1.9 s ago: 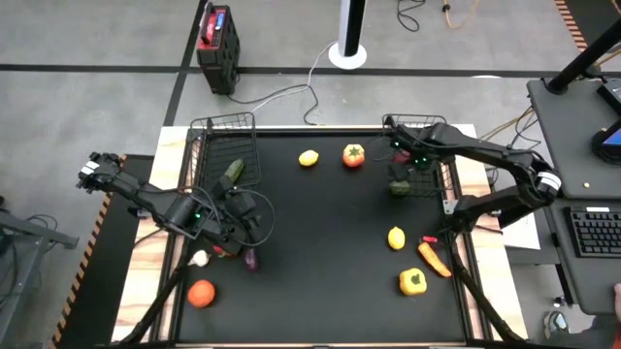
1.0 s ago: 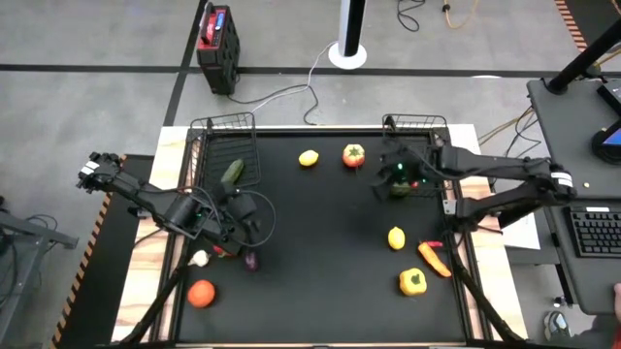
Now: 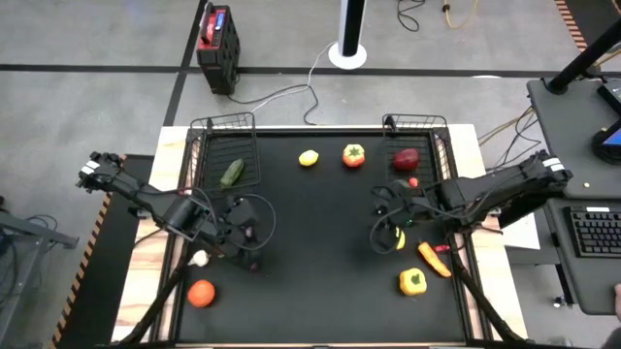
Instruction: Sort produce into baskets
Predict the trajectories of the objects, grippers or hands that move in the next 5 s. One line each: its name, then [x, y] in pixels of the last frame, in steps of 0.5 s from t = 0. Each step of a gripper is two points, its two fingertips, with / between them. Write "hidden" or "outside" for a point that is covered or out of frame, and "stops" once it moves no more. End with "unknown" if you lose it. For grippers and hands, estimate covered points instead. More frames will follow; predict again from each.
yellow lemon: [396, 238] [396, 238] hidden [396, 238] [397, 238] [397, 240] hidden [368, 147] [408, 134] [408, 141] [409, 142]
left gripper: [260, 258]/[238, 260] [261, 249]/[239, 253] [261, 245]/[239, 250] stops
right gripper: [376, 211]/[376, 190] [388, 218]/[386, 196] [392, 233]/[387, 212] [399, 246]/[391, 226] [400, 248]/[393, 228] [399, 249]/[394, 232] [377, 222]/[374, 207] [368, 156]/[368, 140] [406, 142]/[411, 127] [405, 147]/[410, 133] [407, 148]/[412, 134]

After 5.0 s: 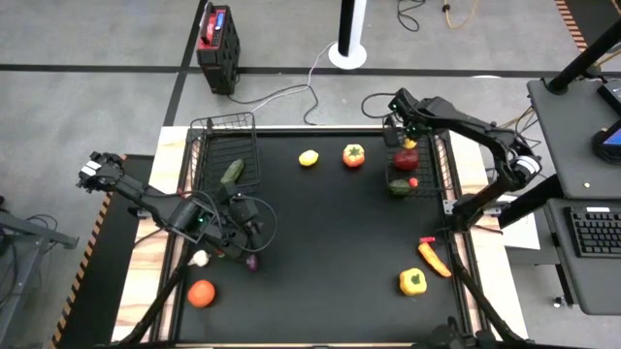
yellow lemon: [409, 142] [406, 143] [401, 142] [398, 142] stops
purple eggplant: [249, 248] [249, 248] [249, 248] hidden hidden hidden [249, 248] [250, 248] [254, 247] [252, 187] [228, 145]
left gripper: [261, 243]/[239, 248] [261, 243]/[239, 248] [261, 243]/[239, 248] [261, 245]/[239, 249] [262, 247]/[239, 250] [262, 249]/[239, 250] [260, 250]/[240, 250] [258, 250]/[243, 249] [261, 248]/[247, 247] [257, 193]/[246, 185] [231, 153]/[227, 140]
right gripper: [407, 148]/[412, 134] [403, 150]/[409, 137] [401, 153]/[410, 134] [392, 161]/[399, 141] [384, 170]/[387, 149] [377, 176]/[377, 155] [376, 177]/[376, 155] [376, 179]/[376, 158] [375, 185]/[375, 164] stops

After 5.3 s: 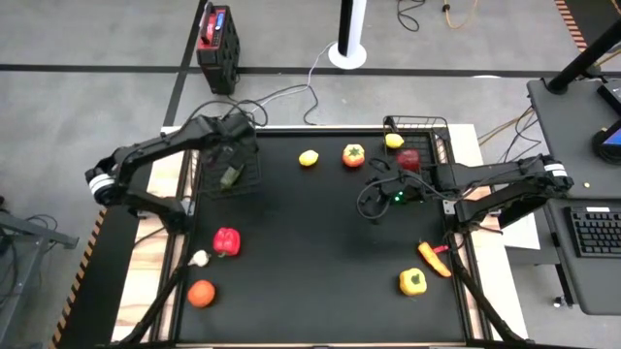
left gripper: [232, 155]/[228, 142] [233, 158]/[229, 146] [235, 162]/[230, 143] [246, 169]/[241, 147] [244, 199]/[230, 192] [239, 228]/[217, 236] [238, 240]/[216, 247] [238, 244]/[215, 250] stops
right gripper: [373, 185]/[373, 164] [373, 185]/[373, 164] [373, 185]/[373, 164] [373, 177]/[376, 156] [364, 168]/[367, 146] [348, 157]/[351, 136] [342, 154]/[353, 135] [345, 157]/[360, 142] [348, 161]/[365, 148] stops

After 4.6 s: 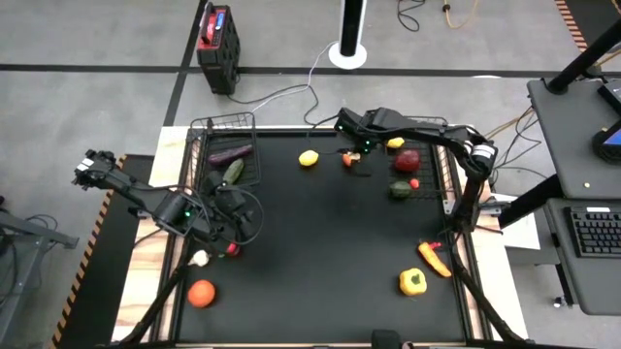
red tomato: [353, 155] [353, 155] [353, 155] [353, 155] [353, 155] [353, 155] [353, 155] [353, 155] [354, 155] [358, 141] [388, 128]
right gripper: [348, 163]/[365, 148] [346, 162]/[364, 150] [344, 160]/[365, 153] [343, 158]/[366, 155] [343, 158]/[366, 155] [343, 158]/[366, 155] [343, 157]/[366, 155] [343, 156]/[365, 157] [344, 155]/[365, 158] [349, 138]/[368, 147] [379, 123]/[397, 134]

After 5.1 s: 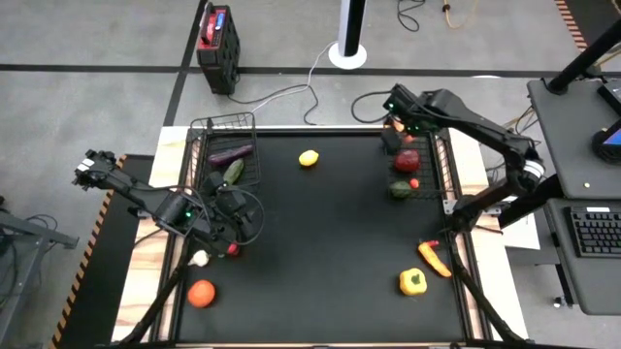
red tomato: [395, 125] [407, 137] [417, 146] [418, 145] [419, 144] [420, 144] [420, 143] hidden [420, 143] stops
left gripper: [238, 245]/[215, 251] [238, 245]/[215, 251] [238, 245]/[215, 251] [238, 245]/[215, 251] [238, 245]/[215, 251] [238, 245]/[215, 251] [241, 246]/[219, 252] [252, 253]/[229, 259] [247, 248]/[224, 254] [242, 241]/[217, 242] [242, 245]/[216, 240]
right gripper: [386, 120]/[404, 131] [399, 131]/[416, 143] [410, 139]/[425, 153] [410, 138]/[426, 152] [409, 137]/[427, 152] [409, 136]/[428, 152] [401, 136]/[418, 153] [377, 156]/[384, 141] [373, 170]/[375, 149] stops

